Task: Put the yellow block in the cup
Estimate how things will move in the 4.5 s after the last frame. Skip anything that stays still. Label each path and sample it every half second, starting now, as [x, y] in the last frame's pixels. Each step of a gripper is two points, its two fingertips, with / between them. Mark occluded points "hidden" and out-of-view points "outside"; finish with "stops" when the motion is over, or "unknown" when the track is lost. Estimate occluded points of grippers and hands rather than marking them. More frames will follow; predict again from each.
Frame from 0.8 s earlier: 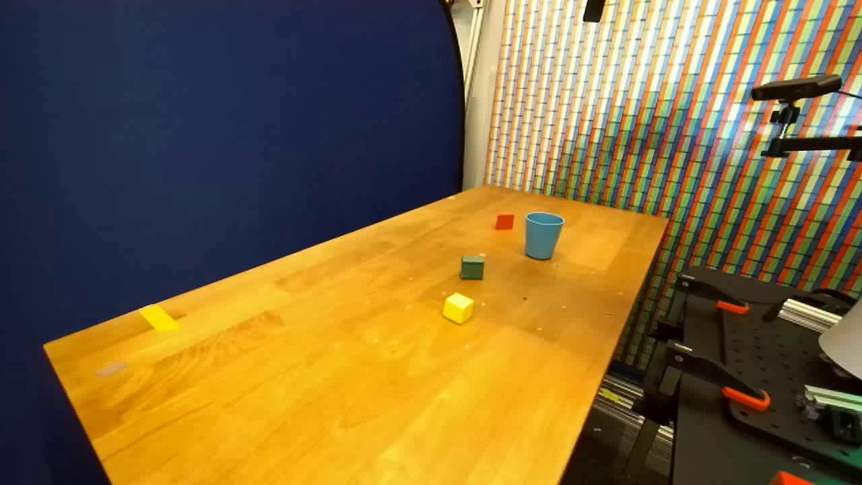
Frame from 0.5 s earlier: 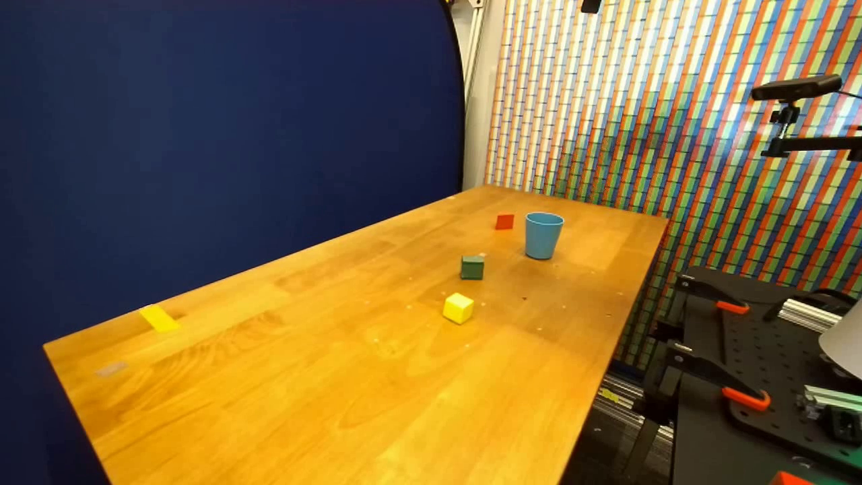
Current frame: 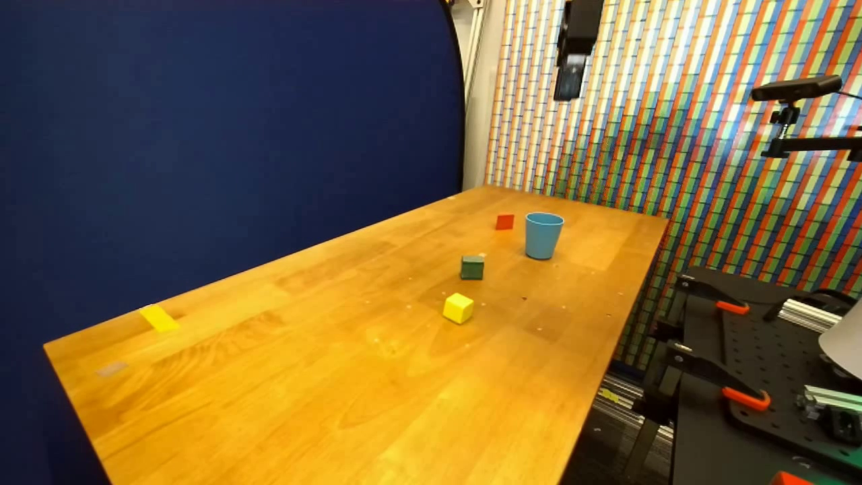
yellow block: [458, 309] [458, 309] [458, 309] [458, 309] [452, 309] [450, 305] [448, 224] [516, 165] [553, 182] [556, 214]
gripper: [560, 101]/[566, 100] [526, 222]/[536, 247] [509, 283]/[514, 317] [479, 299]/[480, 331] [455, 296]/[453, 324] [450, 310]/[449, 322] [449, 225]/[446, 234] [522, 164]/[518, 171] [560, 181]/[555, 188] [568, 201]/[560, 212]

